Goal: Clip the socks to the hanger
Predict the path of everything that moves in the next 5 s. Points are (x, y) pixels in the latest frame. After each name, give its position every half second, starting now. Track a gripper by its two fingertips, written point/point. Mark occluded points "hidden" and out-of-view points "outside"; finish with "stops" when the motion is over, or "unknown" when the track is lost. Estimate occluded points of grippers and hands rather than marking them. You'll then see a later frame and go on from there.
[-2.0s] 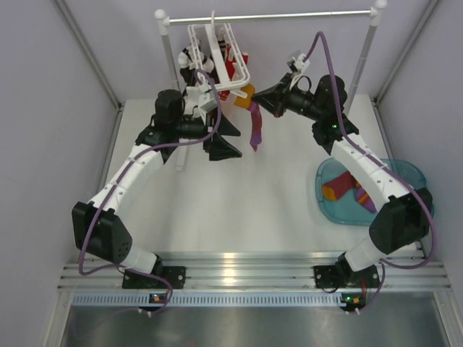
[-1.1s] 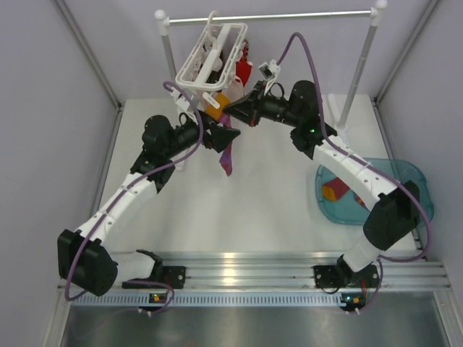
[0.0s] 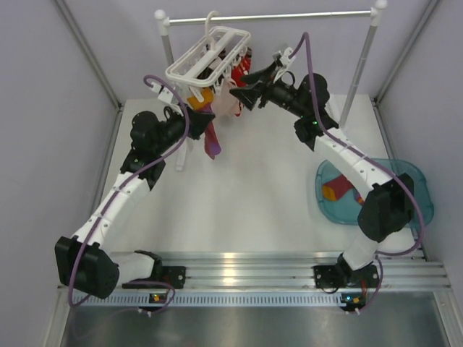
maroon sock with orange cuff: (207, 121) (207, 121) (205, 121) (205, 120) (205, 119) (203, 119) (204, 137) (215, 141) (214, 144) (217, 129) (200, 126)
white plastic clip hanger: (209, 56) (210, 58) (209, 57) (217, 58) (228, 59) (233, 57) (230, 59) (229, 58) (234, 57) (241, 57) (232, 55)
robot's left gripper: (213, 114)/(213, 114) (213, 114)/(213, 114) (210, 114)/(211, 114) (202, 111)/(202, 111) (205, 101)/(205, 101) (204, 98)/(208, 99) (200, 111)/(207, 116) (202, 118)/(209, 121) (217, 97)/(224, 99) (195, 72)/(202, 71) (197, 86)/(204, 87)
robot's right gripper: (230, 89)/(240, 78) (208, 103)/(217, 89) (209, 95)/(214, 87) (217, 90)/(218, 89) (243, 93)/(244, 91) (231, 94)/(231, 92) (231, 103)/(232, 101) (230, 103)/(231, 101) (230, 103)/(231, 101) (222, 102)/(223, 100) (214, 100)/(215, 98)

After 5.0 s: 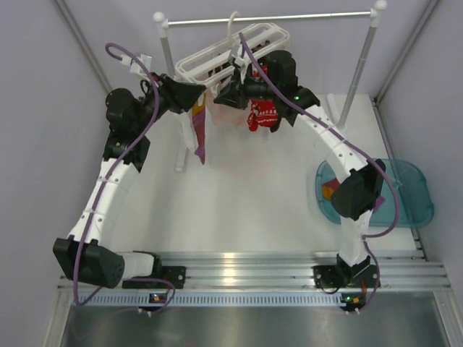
maroon sock with orange cuff: (199, 125) (207, 134) (189, 122) (214, 126) (197, 121) (211, 121) (210, 124) (209, 122) stops
white plastic clip hanger: (233, 55) (219, 58) (230, 55) (244, 56) (240, 53) (243, 52) (246, 53) (247, 53) (247, 52) (249, 51) (252, 51)
robot's left gripper: (196, 84)/(204, 85) (211, 98)/(221, 100) (204, 89)/(219, 89) (207, 85)/(220, 85) (213, 83)/(222, 83) (217, 82)/(222, 82) (215, 81)/(219, 80) (215, 80)/(218, 79) (215, 81)/(220, 80) (214, 82)/(220, 80) (218, 79)/(218, 79)
robot's right gripper: (214, 99)/(215, 97) (215, 102)/(215, 100) (215, 101)/(216, 99) (216, 99)/(216, 97) (217, 97)/(218, 95) (218, 100)/(221, 93) (217, 108)/(222, 97) (217, 93)/(221, 86) (221, 87)/(222, 86) (220, 89)/(221, 87) (219, 95)/(224, 85)

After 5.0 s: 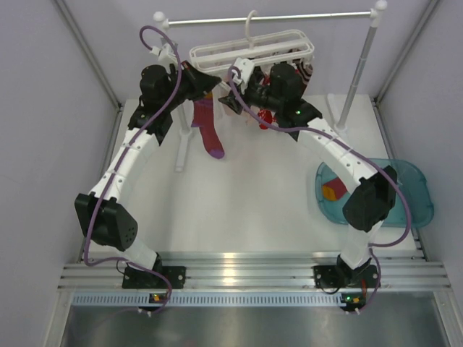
maroon sock with purple striped cuff: (353, 189) (353, 189) (353, 189) (353, 189) (353, 189) (361, 188) (393, 180) (359, 187) (349, 191) (349, 191) (349, 197)
robot's right gripper: (219, 98)/(225, 85) (265, 120)/(273, 105) (344, 181)/(351, 170) (371, 190)/(382, 183) (367, 200)/(377, 194) (375, 199)/(376, 198) (425, 166)/(426, 166) (348, 182)/(354, 180) (348, 178)/(354, 174) (355, 191)/(365, 184) (360, 192)/(360, 192)

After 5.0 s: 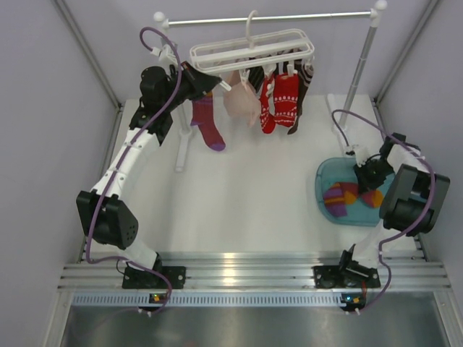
maroon sock with purple striped cuff: (349, 197) (367, 157) (355, 167) (367, 192) (366, 199) (366, 200) (366, 197) (367, 177) (326, 102) (263, 118) (249, 129)
robot's right gripper: (360, 192)/(361, 192) (377, 152)/(378, 151) (371, 160)/(371, 159) (394, 199)/(396, 198) (374, 180)/(385, 174) (348, 185)/(361, 181) (352, 183)/(356, 182) (356, 150)/(357, 149) (334, 65)/(335, 65) (261, 96)/(261, 96) (240, 107)/(240, 106)

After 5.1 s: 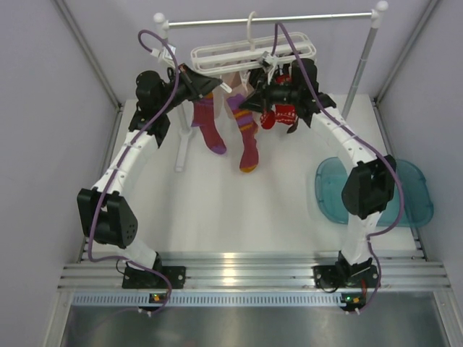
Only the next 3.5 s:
maroon sock with orange cuff: (207, 123) (207, 122) (207, 122) (208, 122) (211, 122) (214, 124) (218, 129) (226, 132)
maroon sock with purple striped cuff: (246, 132) (242, 125) (239, 124) (238, 122) (238, 121) (235, 120) (238, 120) (245, 125)
robot's left gripper: (220, 81)/(220, 81) (221, 81)/(221, 81) (220, 81)/(221, 81) (221, 81)/(221, 81) (218, 84)/(227, 82) (205, 102)/(217, 105) (188, 128)/(207, 134) (170, 158)/(193, 163)
robot's right gripper: (239, 106)/(239, 105) (235, 100)/(236, 100) (231, 100)/(232, 100) (228, 98)/(229, 97) (228, 98)/(228, 97) (229, 100)/(234, 93) (257, 130)/(269, 115) (307, 177)/(328, 160)

